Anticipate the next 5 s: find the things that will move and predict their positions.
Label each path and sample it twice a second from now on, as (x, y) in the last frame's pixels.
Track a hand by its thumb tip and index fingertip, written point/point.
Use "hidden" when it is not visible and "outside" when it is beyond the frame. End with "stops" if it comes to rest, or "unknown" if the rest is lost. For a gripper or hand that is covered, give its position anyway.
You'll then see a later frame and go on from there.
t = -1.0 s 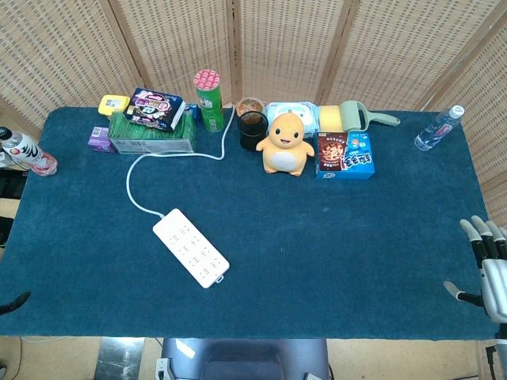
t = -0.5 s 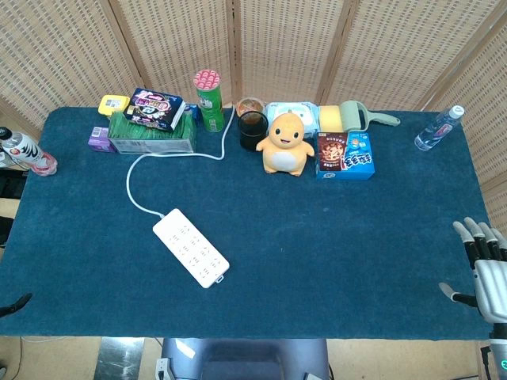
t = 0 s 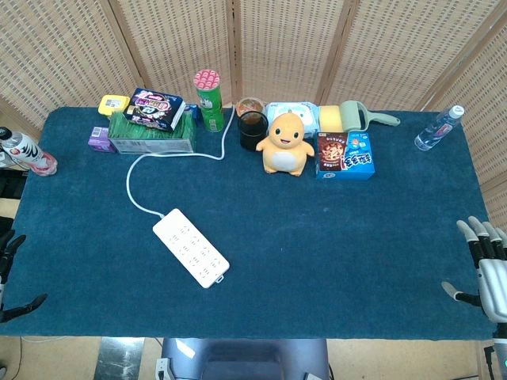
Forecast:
left robot hand: (46, 295)/(25, 237) (91, 259)/(86, 213) (133, 241)/(143, 224) (148, 236)/(154, 213) (159, 241)/(166, 222) (166, 244)/(173, 226) (165, 244)/(173, 226) (163, 244)/(171, 226) (162, 242)/(170, 224) (152, 241)/(156, 213) (118, 256)/(113, 202)

